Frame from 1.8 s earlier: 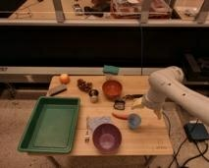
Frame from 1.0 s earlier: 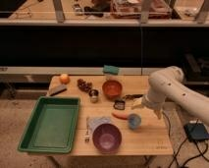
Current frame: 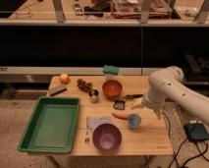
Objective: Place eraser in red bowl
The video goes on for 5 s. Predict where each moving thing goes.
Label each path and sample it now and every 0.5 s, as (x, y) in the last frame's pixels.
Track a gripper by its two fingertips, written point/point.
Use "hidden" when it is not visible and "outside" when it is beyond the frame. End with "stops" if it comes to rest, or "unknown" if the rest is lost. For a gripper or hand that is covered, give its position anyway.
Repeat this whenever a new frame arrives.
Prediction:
robot's right gripper: (156, 117)/(132, 109) (152, 112)/(128, 104) (130, 98)/(107, 91) (107, 89)/(85, 82) (88, 86)/(69, 74) (70, 87)/(47, 79) (69, 87)/(45, 81) (68, 87)/(45, 80) (63, 83)/(43, 72) (62, 87)/(46, 75) (62, 89)/(46, 78)

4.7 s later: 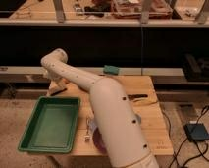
gray and black eraser: (58, 90) (58, 90) (58, 90) (57, 90) (57, 90) (56, 88) (57, 81) (61, 79) (70, 83) (79, 86) (85, 86)
robot's right gripper: (61, 88)/(45, 77) (61, 90)/(46, 79) (60, 91)/(45, 81) (60, 93)/(46, 84) (57, 92)/(50, 87) (55, 88)/(54, 87) (57, 77)/(56, 76) (62, 78)/(61, 77) (71, 87)/(70, 86) (81, 88)/(79, 88) (89, 85)/(88, 84)

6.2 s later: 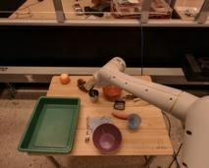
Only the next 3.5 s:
gray and black eraser: (93, 83) (94, 83) (101, 83) (107, 79) (110, 79) (111, 81) (112, 82) (113, 85)
robot's right gripper: (94, 84)/(93, 83) (95, 84)/(94, 83) (103, 84)/(102, 83) (106, 81)/(106, 80) (110, 81)/(110, 80) (113, 83)/(111, 80) (116, 90)/(109, 77) (117, 92)/(108, 75)

